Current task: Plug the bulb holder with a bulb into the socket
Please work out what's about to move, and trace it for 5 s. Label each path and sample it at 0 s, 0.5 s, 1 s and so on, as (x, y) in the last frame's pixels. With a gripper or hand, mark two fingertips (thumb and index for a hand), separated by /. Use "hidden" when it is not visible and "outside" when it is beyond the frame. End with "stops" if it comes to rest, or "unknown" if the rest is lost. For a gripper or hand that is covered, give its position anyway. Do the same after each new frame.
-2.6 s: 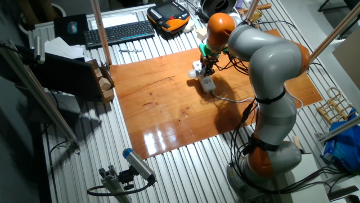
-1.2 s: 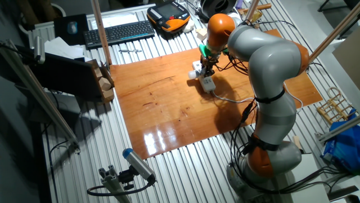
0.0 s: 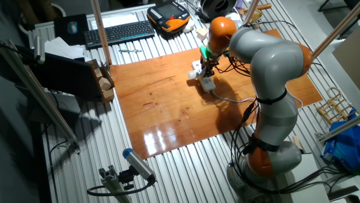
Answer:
gripper: (202, 71)/(204, 77) (202, 70)/(205, 77) (201, 67)/(206, 77) (202, 65)/(207, 75) (203, 65)/(208, 73) (204, 67)/(206, 71) (205, 68)/(205, 68) (206, 66)/(206, 66) (208, 64)/(208, 64) (207, 58)/(207, 58) (207, 56)/(207, 56)

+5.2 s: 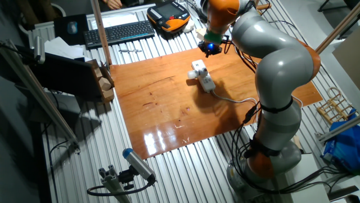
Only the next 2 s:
human hand: (112, 8)/(117, 9) (112, 11)/(116, 12) (119, 19)/(124, 23) (125, 23)/(132, 26) (132, 27)/(139, 29)

